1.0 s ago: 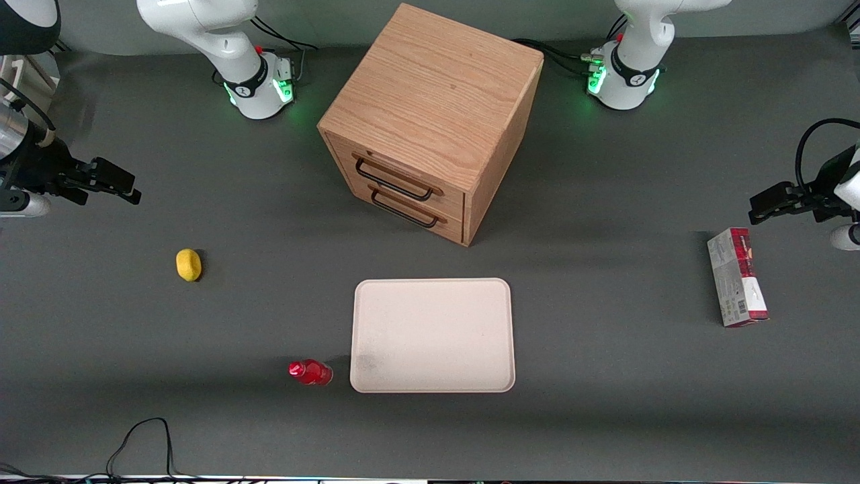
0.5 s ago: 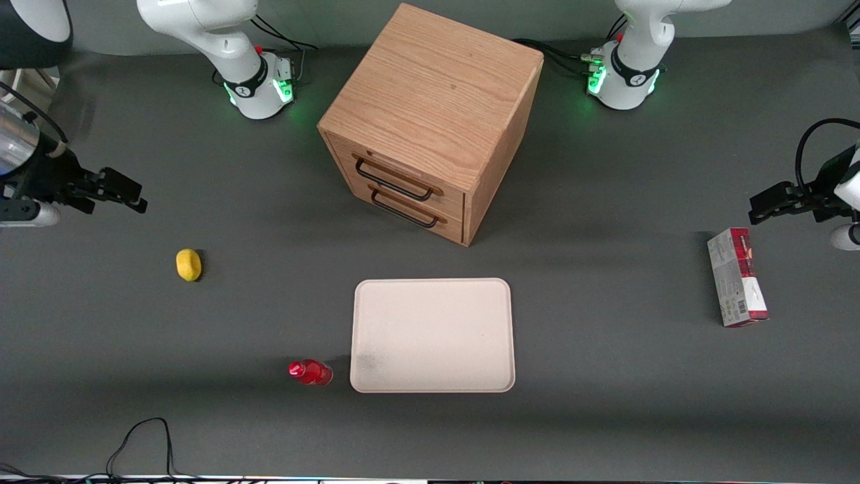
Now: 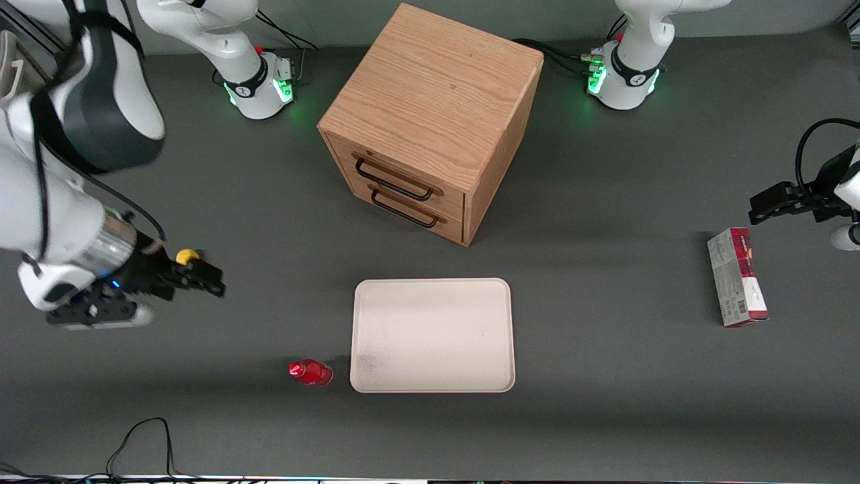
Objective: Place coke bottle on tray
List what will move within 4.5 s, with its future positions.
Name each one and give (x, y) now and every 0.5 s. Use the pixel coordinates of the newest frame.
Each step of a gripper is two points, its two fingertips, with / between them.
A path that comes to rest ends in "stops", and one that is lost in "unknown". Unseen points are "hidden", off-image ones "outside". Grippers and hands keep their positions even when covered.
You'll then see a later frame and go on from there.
red coke bottle: (310, 371) (310, 371) (310, 371) (311, 372) (319, 370) (337, 364) (354, 359) (365, 357) stops
left gripper: (223, 290)/(220, 276) (279, 341)/(280, 327) (315, 368)/(318, 353) (320, 371)/(322, 356) (323, 367)/(326, 355) (343, 360)/(347, 348) (362, 354)/(367, 340) (374, 351)/(379, 337) (377, 353)/(380, 337) (320, 324)/(323, 308)

